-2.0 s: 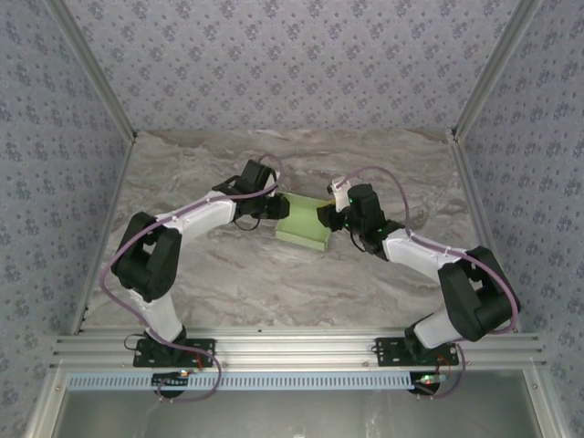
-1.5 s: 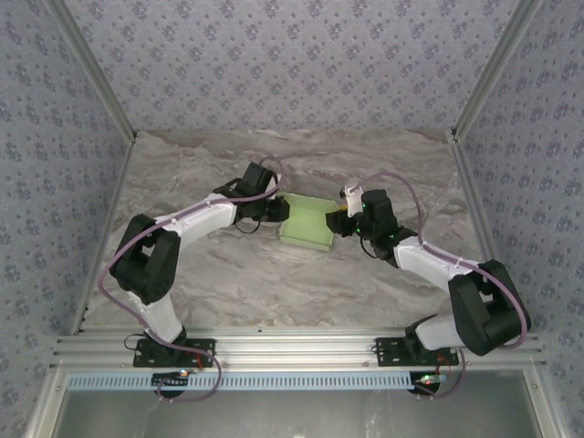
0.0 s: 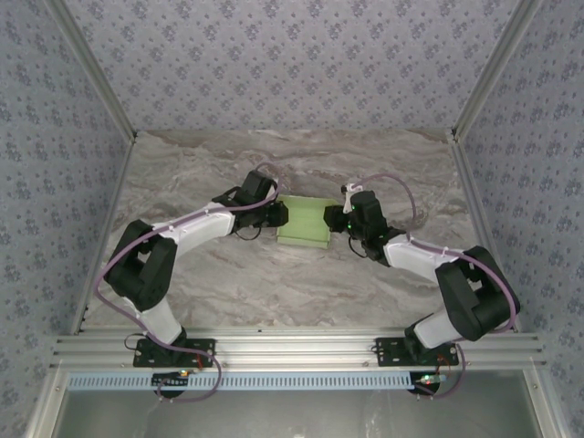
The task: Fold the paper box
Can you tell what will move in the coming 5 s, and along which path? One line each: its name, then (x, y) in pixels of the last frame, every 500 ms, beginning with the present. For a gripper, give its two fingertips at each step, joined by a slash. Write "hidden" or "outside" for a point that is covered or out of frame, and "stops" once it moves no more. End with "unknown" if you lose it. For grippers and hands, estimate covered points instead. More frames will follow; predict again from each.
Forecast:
robot's left gripper: (281, 217)/(286, 217) (279, 220)/(283, 220) (266, 228)/(282, 227) (252, 223)/(271, 221) (238, 205)/(262, 202) (246, 205)/(269, 206) (248, 227)/(270, 228) (255, 228)/(275, 230) (259, 227)/(272, 227) (268, 226)/(276, 224) (265, 223)/(271, 221)
robot's right gripper: (326, 210)/(330, 210) (318, 213)/(322, 213) (314, 226)/(320, 225) (311, 228)/(323, 225) (316, 224)/(335, 221) (322, 206)/(342, 215) (322, 219)/(342, 227) (324, 219)/(339, 223) (319, 221)/(332, 226) (324, 208)/(334, 219) (319, 209)/(330, 222)

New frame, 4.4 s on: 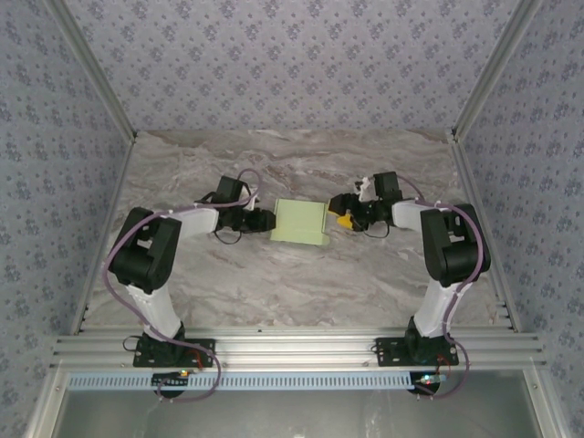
light green paper box: (299, 222) (297, 221) (293, 220) (291, 218) (296, 224) (300, 230) (305, 234) (308, 233) (306, 233) (299, 235) (290, 249)
robot's left gripper: (267, 226)/(275, 225) (266, 224)/(272, 222) (262, 222)/(268, 220) (260, 223)/(267, 220) (239, 212)/(260, 212) (265, 230)/(282, 257) (287, 235)/(294, 262) (292, 230)/(297, 247) (290, 232)/(294, 245) (276, 234)/(280, 248) (266, 251)/(269, 266)
robot's right gripper: (326, 210)/(337, 220) (322, 208)/(333, 221) (307, 209)/(318, 222) (304, 212)/(310, 221) (309, 215)/(315, 224) (313, 225)/(319, 235) (313, 228)/(319, 238) (316, 225)/(321, 236) (313, 223)/(320, 240) (326, 218)/(339, 236) (329, 212)/(348, 209)

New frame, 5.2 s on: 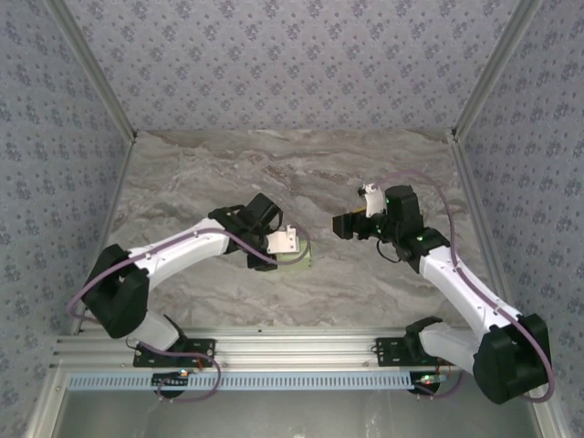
robot's left gripper: (272, 249)/(274, 264) (274, 244)/(276, 263) (276, 233)/(281, 254) (249, 208)/(271, 235) (227, 242)/(252, 245) (236, 246)/(258, 250) (247, 244)/(261, 248) (254, 244)/(260, 246) (254, 245)/(260, 246) stops
robot's right gripper: (332, 220)/(352, 213) (325, 235)/(343, 227) (313, 238)/(327, 228) (308, 244)/(319, 235) (313, 240)/(322, 234) (311, 243)/(318, 238) stops

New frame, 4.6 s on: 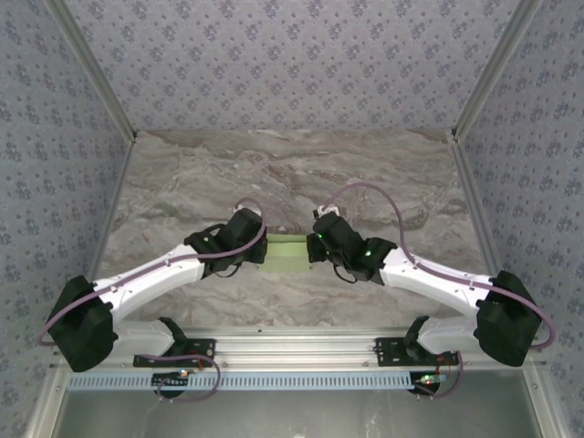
robot's left gripper: (256, 244)/(262, 245) (258, 243)/(265, 244) (258, 243)/(264, 243) (252, 244)/(270, 244) (234, 243)/(257, 242) (236, 244)/(259, 244) (237, 252)/(256, 253) (233, 249)/(260, 250) (215, 243)/(240, 233) (233, 248)/(253, 235) (234, 251)/(254, 237)

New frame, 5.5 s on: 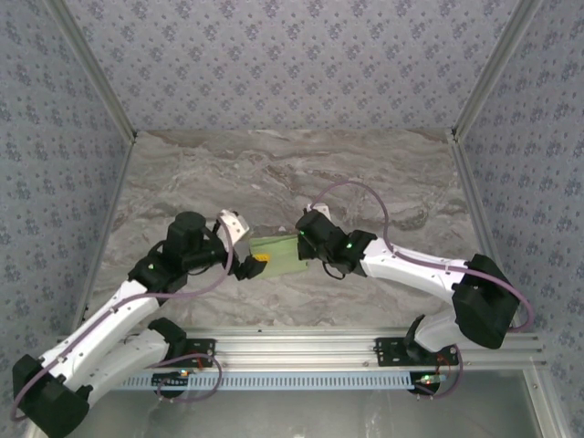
light green paper box: (277, 256) (277, 256) (278, 257) (283, 257) (289, 254) (292, 256) (293, 254) (293, 252) (294, 250) (294, 248) (288, 265)
robot's left gripper: (249, 227)/(268, 255) (257, 236)/(266, 269) (258, 245)/(263, 267) (262, 250)/(265, 267) (266, 248)/(269, 262) (270, 249)/(273, 264) (271, 249)/(273, 263) (272, 247)/(275, 261) (272, 246)/(276, 267) (265, 236)/(272, 262) (252, 213)/(272, 227)
robot's right gripper: (306, 239)/(307, 239) (306, 239)/(307, 239) (307, 239)/(307, 239) (309, 239)/(309, 239) (312, 240)/(314, 240) (320, 239)/(335, 240) (318, 229)/(332, 248) (313, 235)/(320, 252) (315, 231)/(319, 241) (316, 226)/(319, 235) (315, 224)/(319, 231)

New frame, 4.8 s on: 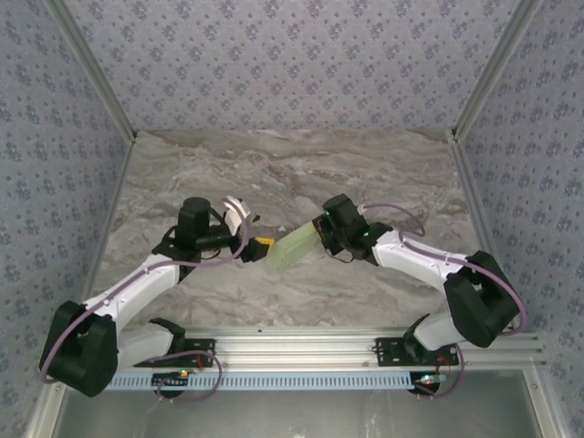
light green paper box: (294, 246) (279, 292) (276, 301) (276, 301) (276, 301) (276, 301) (279, 298) (295, 284) (312, 270) (327, 271) (342, 272)
robot's left gripper: (259, 219)/(273, 241) (253, 214)/(276, 221) (223, 223)/(251, 221) (229, 275)/(255, 261) (229, 284)/(251, 269) (239, 298)/(259, 287) (248, 302)/(261, 295) (267, 289)/(276, 282) (282, 276)/(293, 266) (297, 278)/(318, 261) (281, 256)/(303, 245)
robot's right gripper: (317, 225)/(320, 232) (315, 238)/(320, 245) (291, 246)/(309, 239) (293, 306)/(286, 272) (290, 294)/(295, 260) (307, 270)/(325, 273) (294, 286)/(310, 292) (306, 262)/(320, 273) (338, 233)/(358, 252) (358, 261)/(369, 293) (353, 247)/(362, 276)

